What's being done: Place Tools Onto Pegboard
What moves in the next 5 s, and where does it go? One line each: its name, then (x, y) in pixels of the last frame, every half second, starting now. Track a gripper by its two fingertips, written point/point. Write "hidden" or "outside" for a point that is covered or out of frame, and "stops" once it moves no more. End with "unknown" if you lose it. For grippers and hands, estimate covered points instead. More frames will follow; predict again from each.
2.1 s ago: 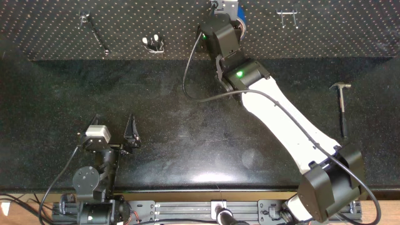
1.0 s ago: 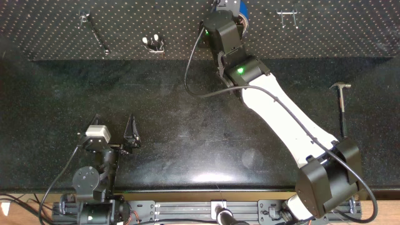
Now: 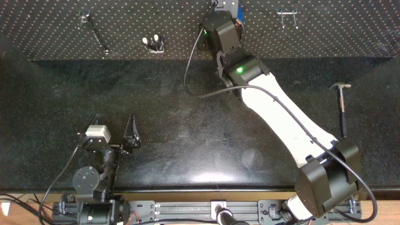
right gripper: (210, 24)/(216, 24) (209, 26)/(217, 26) (209, 26)/(218, 26) (209, 26)/(218, 26) (208, 28)/(218, 28) (209, 27)/(219, 27) (206, 26)/(220, 26) (203, 26)/(220, 25) stops

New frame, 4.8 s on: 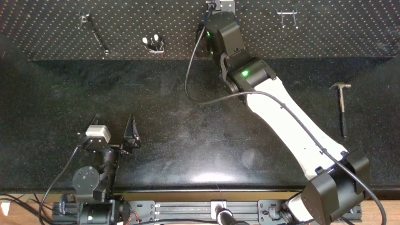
right gripper: (201, 27)/(219, 26) (204, 31)/(221, 31) (222, 41)/(241, 40) (284, 61)/(302, 62) (333, 83)/(349, 86) (341, 88)/(357, 91) (349, 94)/(364, 97) (341, 94)/(356, 96) (334, 95)/(350, 96) (334, 99)/(348, 101) (333, 103)/(346, 105)

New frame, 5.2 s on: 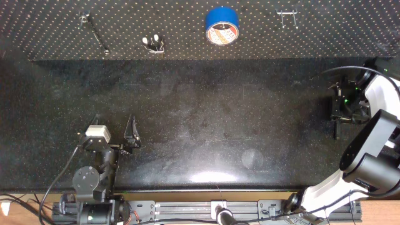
claw hammer with black handle: (338, 110) (338, 110) (338, 110) (338, 110) (337, 110) (333, 113) (339, 105) (336, 85) (309, 59) (295, 41) (290, 33)
right gripper: (333, 105)/(345, 106) (334, 105)/(343, 106) (335, 105)/(341, 106) (335, 105)/(341, 106) (334, 105)/(340, 106) (330, 109)/(336, 109) (336, 102)/(342, 103) (332, 90)/(338, 91) (305, 70)/(311, 70) (291, 51)/(297, 51) (285, 42)/(291, 42)

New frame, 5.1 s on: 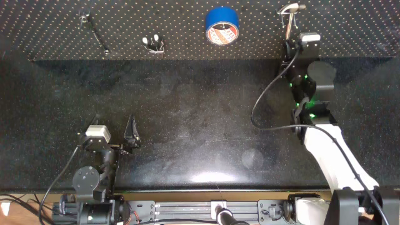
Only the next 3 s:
right gripper: (284, 41)/(290, 41) (278, 40)/(295, 39) (273, 39)/(301, 38) (302, 111)/(338, 116) (294, 110)/(326, 114) stops

